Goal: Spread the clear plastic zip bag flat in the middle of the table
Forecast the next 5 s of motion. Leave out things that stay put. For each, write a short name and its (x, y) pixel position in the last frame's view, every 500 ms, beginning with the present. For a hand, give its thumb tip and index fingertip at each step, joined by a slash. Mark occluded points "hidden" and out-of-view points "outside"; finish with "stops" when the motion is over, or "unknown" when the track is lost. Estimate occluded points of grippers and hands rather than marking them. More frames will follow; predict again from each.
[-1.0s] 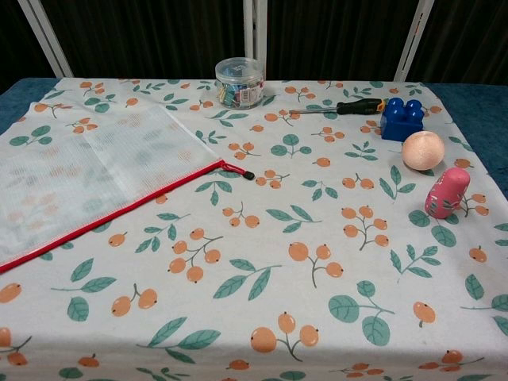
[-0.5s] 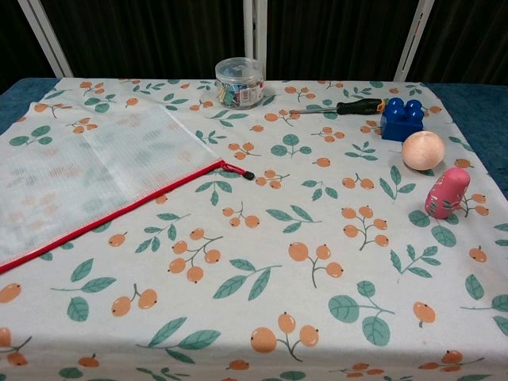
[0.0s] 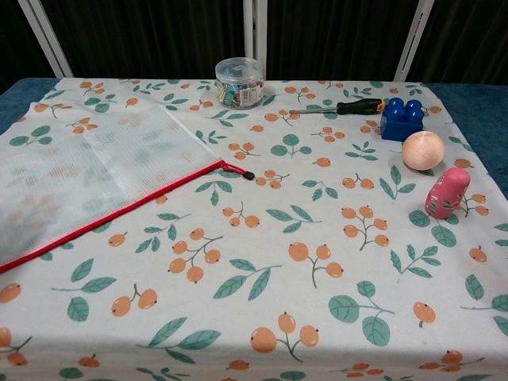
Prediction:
clear mesh zip bag with red zipper: (89, 175) (89, 175) (89, 175) (89, 175) (89, 174) (90, 172) (99, 171) (105, 194) (97, 197) (103, 179) (121, 142)
left robot hand: outside (194, 156)/(229, 125) (227, 165)/(245, 149) (226, 175)/(236, 164) (225, 171)/(232, 161) (223, 153)/(225, 144) (202, 90)/(194, 82) (149, 57)/(127, 56) (130, 51)/(108, 51) (122, 54)/(103, 53) (112, 61)/(100, 55)
right robot hand: outside outside outside outside outside outside outside (357, 42)/(336, 0) (214, 56)/(193, 17) (152, 56)/(149, 33) (139, 27)/(141, 12)

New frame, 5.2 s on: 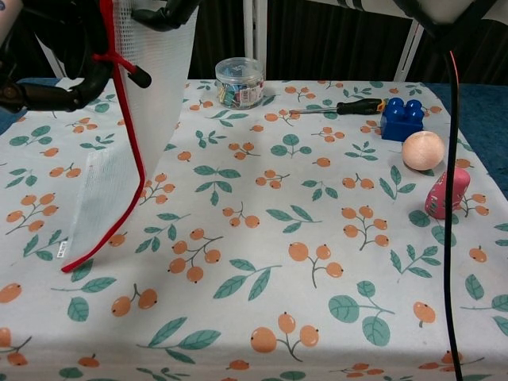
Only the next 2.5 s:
clear mesh zip bag with red zipper: (129, 127) (162, 81) (191, 77) (212, 99) (239, 171) (260, 194)
left robot hand: (108, 64)/(98, 56) (96, 112)/(90, 101) (65, 168)/(60, 160) (50, 179)/(49, 157) (17, 177)/(29, 98) outside
right robot hand: (133, 15)/(138, 3) outside outside outside (310, 103)/(282, 83) (415, 117)/(373, 64)

